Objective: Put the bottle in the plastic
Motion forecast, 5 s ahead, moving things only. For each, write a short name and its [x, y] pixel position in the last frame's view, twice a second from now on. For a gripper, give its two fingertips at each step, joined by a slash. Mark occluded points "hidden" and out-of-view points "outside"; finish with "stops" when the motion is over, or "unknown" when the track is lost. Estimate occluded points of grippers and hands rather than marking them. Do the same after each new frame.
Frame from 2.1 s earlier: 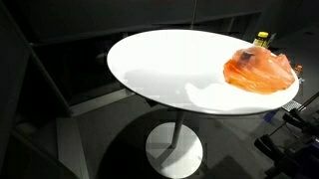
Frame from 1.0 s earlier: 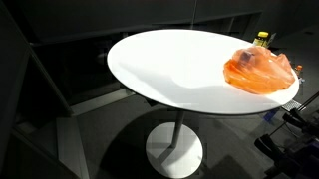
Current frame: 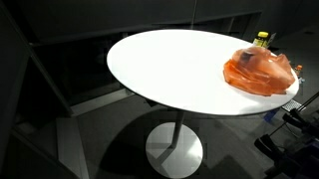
yellow-capped bottle: [259, 45] [259, 45] [259, 45] [259, 45] [259, 45] [259, 45] [259, 45] [259, 45] [258, 45] [259, 40] [269, 39]
black robot gripper: outside outside outside [272, 15]/[294, 16] [262, 22]/[284, 23] [253, 29]/[274, 31] [250, 33]/[273, 34] [251, 35]/[271, 37] [255, 36]/[267, 38] [256, 30]/[268, 32] [265, 29]/[278, 30]

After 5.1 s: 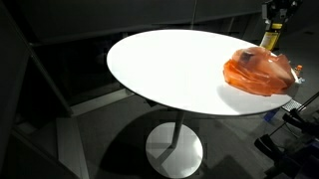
yellow-capped bottle: [270, 39] [282, 39] [286, 41] [284, 46] [281, 51] [278, 53] [275, 53] [270, 55] [264, 58] [258, 56] [257, 55]
orange plastic bag: [259, 71] [259, 71] [259, 71] [258, 72] [258, 72] [258, 72] [258, 72] [257, 72] [256, 71] [253, 68] [252, 67]
black robot gripper: [267, 29]/[280, 30] [278, 29]/[290, 29] [281, 30]/[295, 30] [279, 35]/[292, 35] [276, 40]/[289, 41] [272, 42]/[285, 43] [270, 43]/[282, 44] [265, 45]/[277, 46] [259, 48]/[271, 49] [253, 47]/[266, 47] [251, 45]/[266, 46]

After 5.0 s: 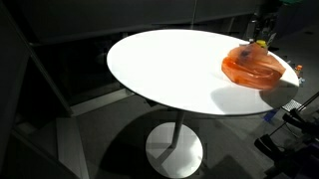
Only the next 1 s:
black robot gripper: [251, 45]/[266, 46] [265, 43]/[282, 42] outside

